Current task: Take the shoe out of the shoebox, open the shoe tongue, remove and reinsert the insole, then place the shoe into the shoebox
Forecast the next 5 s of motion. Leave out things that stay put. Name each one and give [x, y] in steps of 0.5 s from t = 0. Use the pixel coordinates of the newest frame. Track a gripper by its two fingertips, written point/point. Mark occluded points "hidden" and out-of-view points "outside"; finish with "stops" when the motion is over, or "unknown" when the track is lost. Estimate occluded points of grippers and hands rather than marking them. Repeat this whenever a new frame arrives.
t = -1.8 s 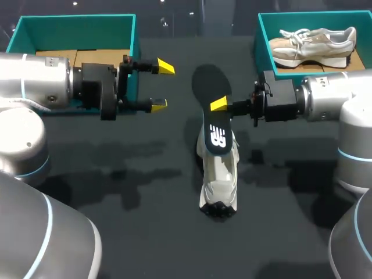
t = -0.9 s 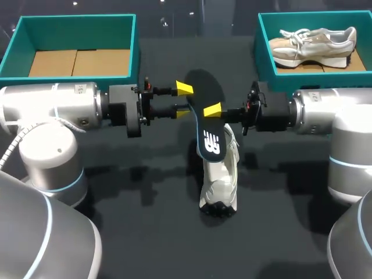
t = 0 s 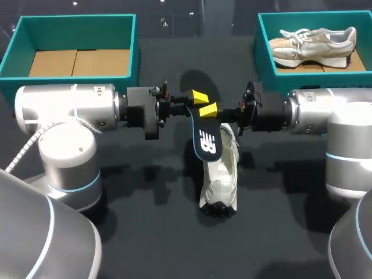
black and blue insole: [203, 116] [198, 121] [192, 125] [195, 137] [198, 149] [212, 170] [217, 172] [221, 179] stops
robot's left gripper: [207, 101]/[206, 106] [209, 104]/[209, 106] [198, 113]/[198, 115] [193, 119]/[193, 121] [205, 137]/[205, 139] [219, 157]/[219, 159] [223, 159]/[222, 162] [225, 171]/[225, 173] [232, 176]/[231, 178] stops
robot's right gripper: [199, 114]/[199, 116] [202, 113]/[201, 118] [228, 107]/[226, 124] [234, 110]/[234, 126] [266, 136]/[266, 134] [277, 154]/[277, 140] [274, 159]/[273, 140] [269, 182]/[266, 154] [264, 189]/[260, 161] [252, 194]/[248, 165] [245, 194]/[243, 165]

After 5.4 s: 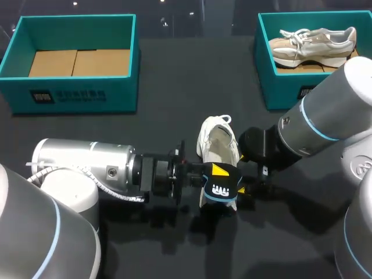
black and blue insole: [221, 181] [221, 180] [221, 178] [221, 177] [220, 173] [218, 170] [218, 169] [219, 169] [219, 166] [219, 166] [221, 167]
robot's left gripper: [228, 178]/[228, 180] [229, 179]/[229, 181] [231, 178]/[231, 181] [231, 179]/[231, 182] [229, 174]/[229, 176] [228, 170]/[228, 172] [226, 171]/[226, 173] [226, 170]/[226, 172] [225, 167]/[225, 169] [223, 166]/[223, 168] [226, 160]/[226, 170]

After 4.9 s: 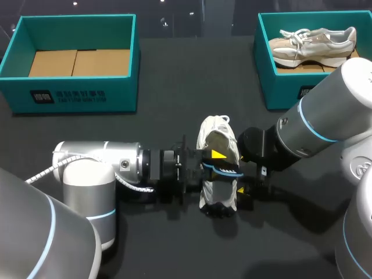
robot's left gripper: [225, 160]/[225, 170] [228, 161]/[228, 172] [230, 169]/[230, 171] [224, 167]/[224, 169] [222, 165]/[222, 166] [228, 163]/[227, 173] [227, 170]/[227, 172] [219, 168]/[219, 169] [225, 163]/[223, 172] [229, 168]/[227, 176] [225, 172]/[225, 174]

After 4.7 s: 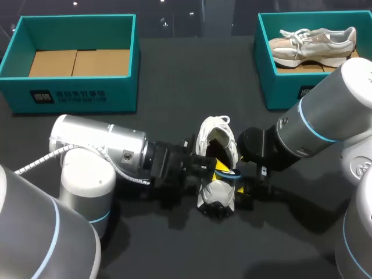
robot's left gripper: [228, 173]/[227, 175] [223, 169]/[222, 171] [228, 162]/[226, 174] [225, 165]/[223, 177] [219, 172]/[219, 174] [220, 167]/[219, 168] [226, 164]/[224, 173] [224, 173]/[224, 175] [223, 166]/[223, 168] [225, 163]/[223, 175] [226, 174]/[226, 176]

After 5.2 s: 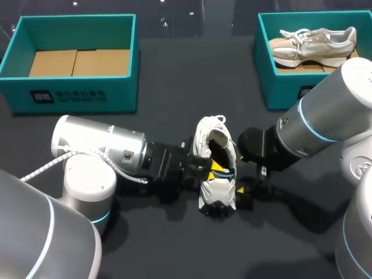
robot's left gripper: [222, 173]/[222, 175] [223, 167]/[222, 173] [219, 166]/[217, 178] [213, 169]/[209, 181] [199, 168]/[193, 180] [176, 166]/[171, 172] [165, 161]/[165, 161] [166, 146]/[166, 146] [174, 137]/[174, 138] [190, 133]/[190, 133] [192, 131]/[192, 131]
robot's right gripper: [241, 193]/[243, 165] [241, 193]/[243, 165] [241, 193]/[243, 165] [241, 193]/[243, 165] [256, 188]/[256, 160] [282, 178]/[276, 150] [285, 180]/[279, 151] [308, 169]/[304, 141] [322, 170]/[320, 142] stops

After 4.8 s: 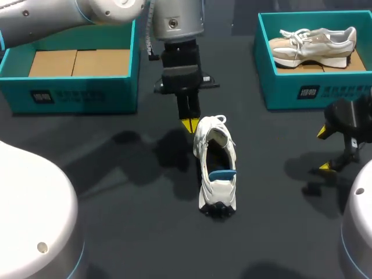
robot's left gripper: [192, 132]/[191, 132] [200, 134]/[200, 134] [209, 134]/[208, 134] [209, 134]/[209, 134] [222, 155]/[222, 155] [223, 165]/[223, 165] [223, 176]/[223, 176] [219, 183]/[219, 183] [220, 190]/[220, 190] [212, 178]/[212, 178] [218, 174]/[218, 174]

